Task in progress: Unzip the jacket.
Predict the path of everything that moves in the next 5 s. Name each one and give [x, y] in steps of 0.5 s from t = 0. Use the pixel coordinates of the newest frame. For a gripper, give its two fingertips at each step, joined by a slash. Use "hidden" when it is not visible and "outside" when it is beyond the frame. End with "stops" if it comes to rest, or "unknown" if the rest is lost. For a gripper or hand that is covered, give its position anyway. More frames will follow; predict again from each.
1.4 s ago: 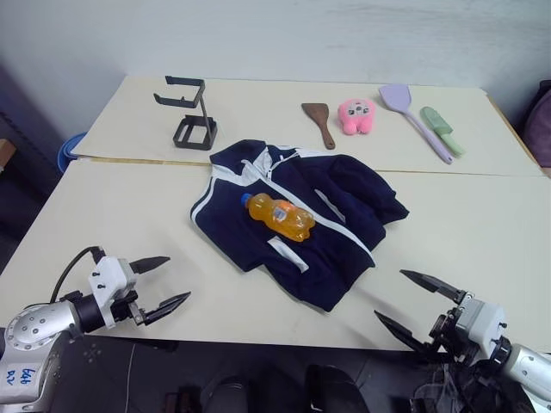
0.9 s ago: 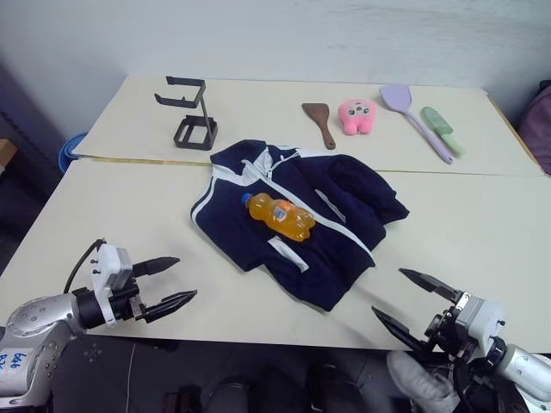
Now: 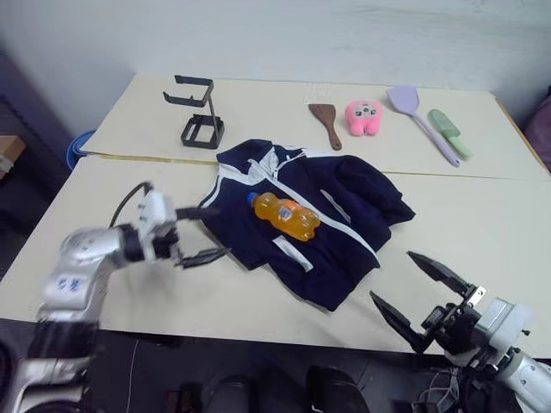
orange soda bottle: [285, 215] [290, 216] [277, 204] [291, 207] [290, 208] [297, 198] [253, 197] [197, 199] [140, 200] [157, 201] [169, 203]
navy jacket with white stripes: [305, 219] [307, 219] [295, 217] [309, 219] [309, 219] [310, 219] [309, 218] [307, 218] [305, 218] [311, 229] [316, 242]
left gripper: [220, 211]/[232, 250] [292, 203]/[285, 235] [253, 167]/[260, 189] [202, 175]/[216, 201] [273, 187]/[269, 222] [291, 185]/[291, 217] [236, 181]/[246, 209] [167, 176]/[189, 202] [98, 172]/[131, 194] [152, 211]/[174, 235] [206, 265]/[220, 281]
right gripper: [406, 251]/[369, 291] [427, 263]/[383, 295] [398, 266]/[359, 304] [366, 246]/[334, 291] [400, 256]/[364, 294] [418, 258]/[376, 293] [399, 254]/[361, 293] [373, 250]/[343, 293] [348, 246]/[325, 293] [367, 261]/[351, 297] [397, 280]/[389, 302]

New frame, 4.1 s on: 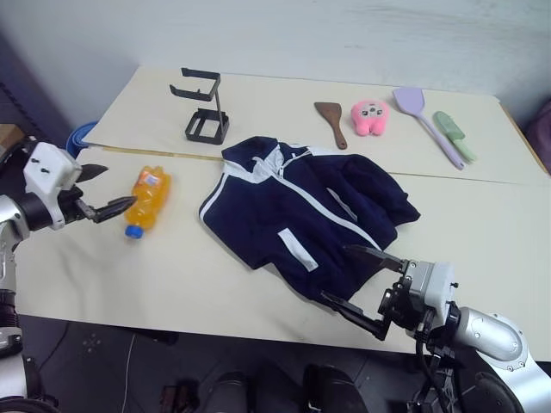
orange soda bottle: [148, 200] [159, 202] [171, 203] [180, 204] [179, 204] [176, 204] [173, 203] [169, 203] [168, 203] [171, 204] [171, 206]
navy jacket with white stripes: [307, 218] [312, 231] [318, 245] [324, 258] [325, 262] [323, 264] [320, 263] [317, 263] [317, 262] [323, 262] [328, 262]
left gripper: [108, 168]/[137, 198] [163, 222]/[183, 244] [217, 275]/[229, 290] [264, 324]/[270, 333] [245, 283]/[242, 318] [261, 219]/[265, 255] [256, 224]/[263, 256] [254, 224]/[261, 258] [255, 226]/[261, 260] [257, 227]/[261, 262] [259, 236]/[259, 265]
right gripper: [343, 247]/[321, 293] [373, 265]/[359, 298] [404, 283]/[396, 304] [437, 299]/[434, 309] [448, 294]/[434, 331] [335, 215]/[327, 249] [263, 235]/[259, 239] [258, 218]/[257, 222] [299, 201]/[299, 205] [395, 203]/[394, 208] [499, 210]/[498, 215]

